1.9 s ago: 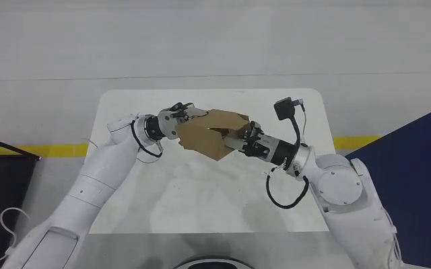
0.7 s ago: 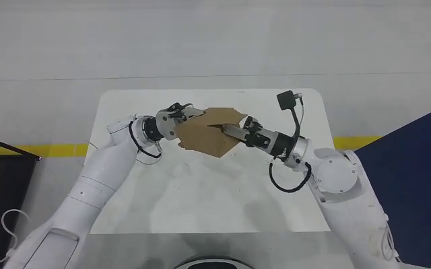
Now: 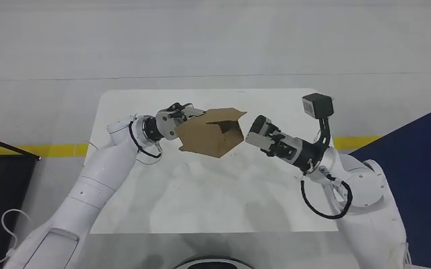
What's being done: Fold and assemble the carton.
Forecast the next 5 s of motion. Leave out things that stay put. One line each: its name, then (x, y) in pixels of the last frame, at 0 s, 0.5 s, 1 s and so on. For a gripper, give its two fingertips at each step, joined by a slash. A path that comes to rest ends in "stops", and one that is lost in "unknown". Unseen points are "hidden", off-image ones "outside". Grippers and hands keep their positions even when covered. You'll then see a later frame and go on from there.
right gripper: (246, 138)/(257, 119) (223, 159)/(255, 120) (209, 141)/(251, 102) (223, 134)/(249, 108) (233, 131)/(246, 115) (225, 139)/(234, 127) (217, 147)/(221, 139) (210, 138)/(213, 134) (215, 132)/(218, 130) (254, 114)/(257, 114) (238, 123)/(241, 121)

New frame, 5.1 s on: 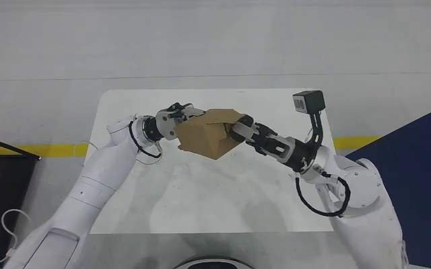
right gripper: (232, 126)/(235, 124) (248, 114)/(252, 112) (234, 118)/(238, 116) (232, 126)/(235, 124) (233, 134)/(236, 134) (224, 130)/(226, 131) (214, 128)/(215, 132) (221, 120)/(222, 124) (225, 115)/(226, 119) (229, 109)/(231, 111) (233, 107)/(235, 108)

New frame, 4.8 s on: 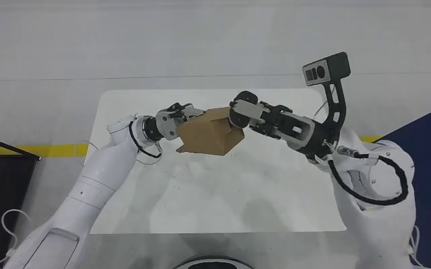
right gripper: (231, 105)/(234, 106) (236, 111)/(238, 111) (240, 117)/(242, 117) (241, 121)/(242, 122) (241, 125)/(241, 128) (240, 124)/(239, 128) (246, 125)/(246, 127) (249, 109)/(249, 111) (251, 100)/(251, 103) (256, 104)/(256, 108) (248, 113)/(247, 117)

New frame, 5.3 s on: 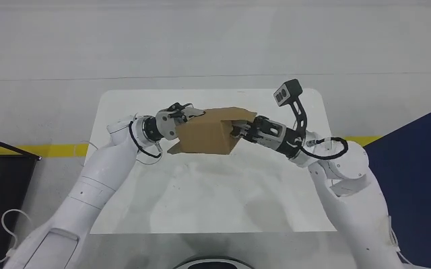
brown cardboard carton: (210, 130) (210, 130) (210, 130) (208, 130) (207, 130) (207, 130) (208, 130) (208, 130) (220, 151) stops
left gripper: (205, 112)/(205, 116) (205, 112)/(205, 116) (205, 112)/(205, 116) (205, 112)/(205, 116) (205, 112)/(205, 116) (205, 112)/(205, 116) (205, 112)/(205, 116) (205, 112)/(205, 116) (226, 140)/(224, 143) (222, 147)/(220, 149) (244, 115)/(226, 143)
right gripper: (231, 123)/(230, 128) (231, 119)/(230, 124) (254, 112)/(253, 114) (246, 117)/(246, 119) (235, 121)/(236, 122) (234, 119)/(235, 119) (232, 117)/(234, 117) (263, 113)/(263, 115) (306, 120)/(304, 122) (326, 132)/(324, 135) (288, 141)/(288, 141)

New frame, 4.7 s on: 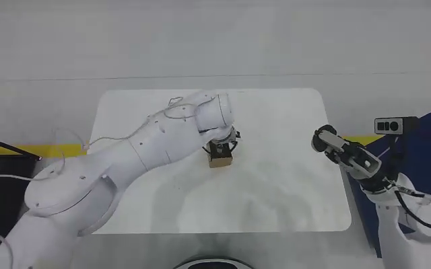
brown cardboard carton: (220, 152) (220, 152) (220, 152) (219, 152) (217, 149) (215, 149) (215, 149) (202, 148) (186, 146) stops
left gripper: (235, 140)/(217, 151) (249, 99)/(232, 138) (224, 138)/(228, 178) (210, 129)/(225, 166) (200, 121)/(218, 159) (193, 126)/(198, 166) (212, 135)/(206, 171) (197, 128)/(198, 164) (173, 117)/(183, 156) (145, 138)/(176, 167) (140, 141)/(163, 173)
right gripper: (318, 134)/(317, 137) (268, 145)/(269, 145) (248, 136)/(250, 134) (259, 133)/(263, 124) (262, 136)/(267, 122) (262, 139)/(266, 123) (263, 138)/(265, 122) (262, 137)/(265, 121) (260, 135)/(264, 119) (253, 135)/(259, 118) (254, 135)/(258, 118)

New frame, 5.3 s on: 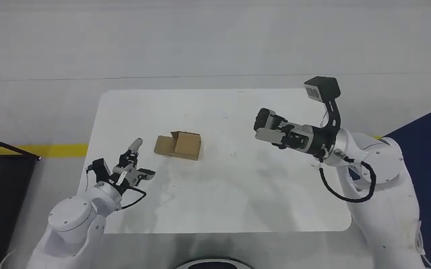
brown cardboard carton: (182, 145) (182, 145) (182, 146) (185, 145) (168, 146) (170, 152) (184, 154) (184, 154) (184, 154) (190, 157) (198, 160)
left gripper: (141, 139)/(154, 174) (171, 134)/(169, 153) (182, 129)/(175, 146) (188, 135)/(185, 139) (179, 140)/(176, 141) (185, 154)/(181, 153) (195, 155)/(158, 137) (184, 145)/(160, 137) (173, 134)/(162, 137) (178, 137)/(174, 142) (190, 145)/(188, 147)
right gripper: (255, 134)/(257, 118) (255, 134)/(257, 118) (255, 134)/(257, 118) (255, 134)/(257, 118) (255, 134)/(257, 118) (255, 134)/(257, 118) (255, 134)/(257, 118) (226, 135)/(228, 122) (196, 136)/(199, 127) (199, 133)/(201, 126) (218, 128)/(220, 122)

